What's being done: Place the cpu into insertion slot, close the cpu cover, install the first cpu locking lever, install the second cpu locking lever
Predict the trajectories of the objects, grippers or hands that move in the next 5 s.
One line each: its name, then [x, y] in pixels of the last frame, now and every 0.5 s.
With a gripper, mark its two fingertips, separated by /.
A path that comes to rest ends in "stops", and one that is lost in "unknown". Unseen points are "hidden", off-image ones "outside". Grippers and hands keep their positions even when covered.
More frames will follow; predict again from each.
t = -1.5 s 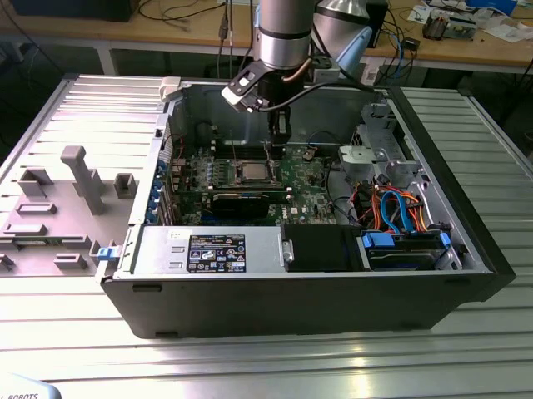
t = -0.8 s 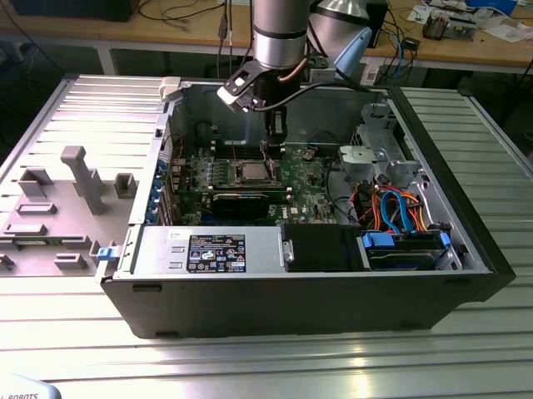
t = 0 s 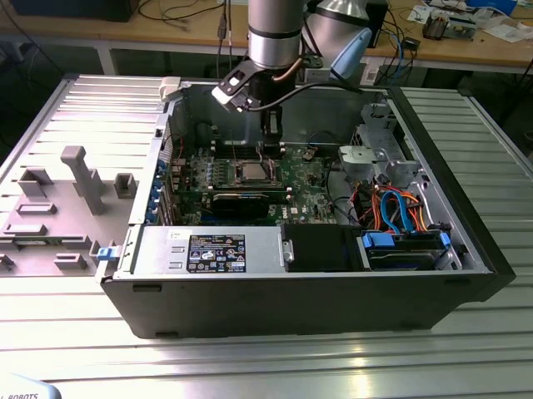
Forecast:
metal CPU locking lever: [264, 165] [262, 166] [261, 167] [258, 173] [255, 179] stops
gripper: [268, 153]/[268, 153] [265, 153]/[265, 152] [262, 153]/[262, 152] [258, 153]/[258, 152] [255, 153]/[255, 152] [254, 153]/[254, 152] stops

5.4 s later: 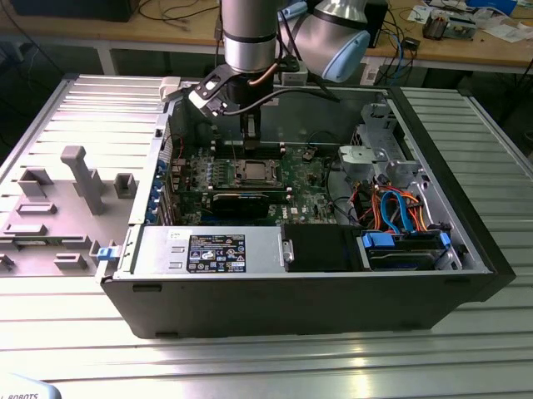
gripper: [250, 156]/[250, 155] [249, 157]/[249, 156] [248, 159]/[248, 159] [246, 163]/[246, 162] [244, 166]/[244, 165] [243, 170]/[243, 169] [242, 171]/[242, 171] [242, 171]/[242, 170] [245, 170]/[244, 169] [251, 170]/[251, 170] [254, 170]/[254, 170]

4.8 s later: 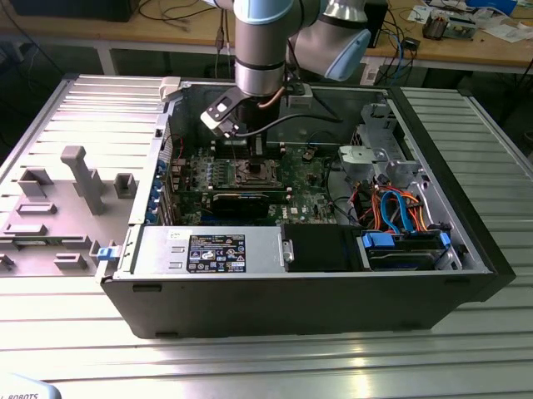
gripper: [254, 170]/[254, 170] [254, 170]/[254, 170] [254, 170]/[254, 170] [255, 170]/[254, 169] [255, 166]/[255, 166] [255, 166]/[255, 165] [255, 166]/[255, 165] [255, 163]/[255, 163] [255, 159]/[255, 158] [256, 154]/[256, 153] [256, 150]/[256, 149]

